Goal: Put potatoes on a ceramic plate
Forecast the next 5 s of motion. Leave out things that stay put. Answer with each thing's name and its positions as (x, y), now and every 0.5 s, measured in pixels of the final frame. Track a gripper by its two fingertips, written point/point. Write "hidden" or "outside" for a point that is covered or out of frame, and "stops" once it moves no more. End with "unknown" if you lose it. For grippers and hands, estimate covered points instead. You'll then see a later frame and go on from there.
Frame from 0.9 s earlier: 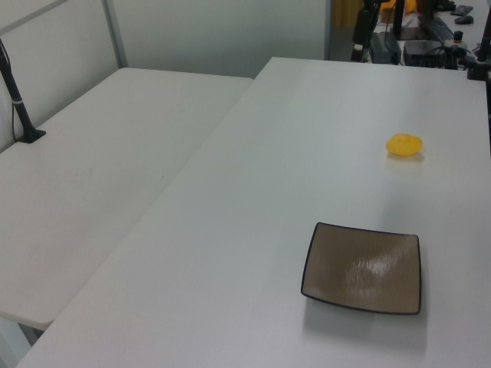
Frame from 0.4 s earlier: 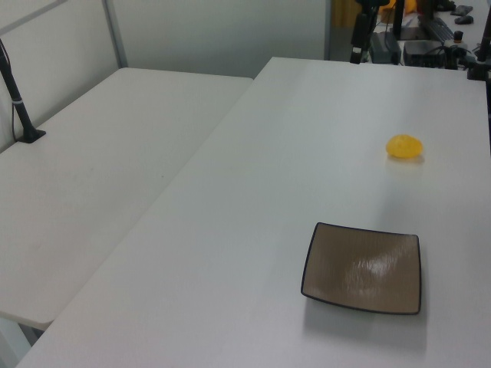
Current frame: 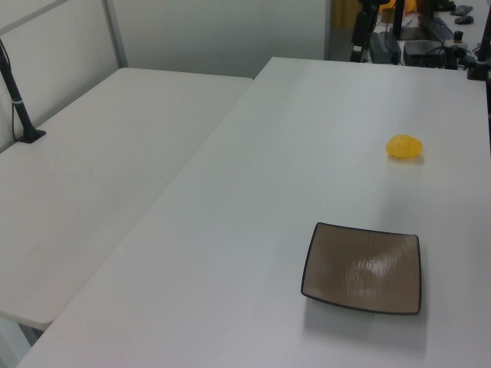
yellow potato: (404, 146) (404, 146) (404, 146) (404, 146) (404, 146) (404, 146) (404, 146) (402, 133) (392, 91) (383, 81) (382, 119)
gripper: (364, 51)/(356, 63) (373, 51)/(366, 63) (403, 55)/(401, 68) (417, 70)/(413, 86) (414, 99)/(409, 115) (408, 125)/(403, 141) (406, 140)/(403, 157) (403, 140)/(401, 152) (392, 94)/(391, 105) (380, 78)/(382, 89) (385, 120)/(387, 133)

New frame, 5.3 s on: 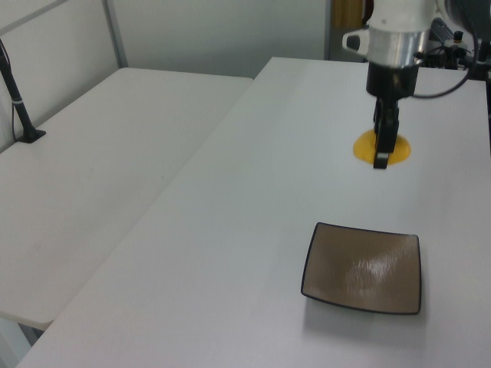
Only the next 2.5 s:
yellow potato: (382, 148) (369, 223) (364, 257) (362, 265) stops
gripper: (379, 150)/(381, 165) (369, 227)/(370, 244) (363, 258)/(365, 277) (361, 255)/(362, 284) (358, 228)/(356, 256) (369, 103)/(357, 123)

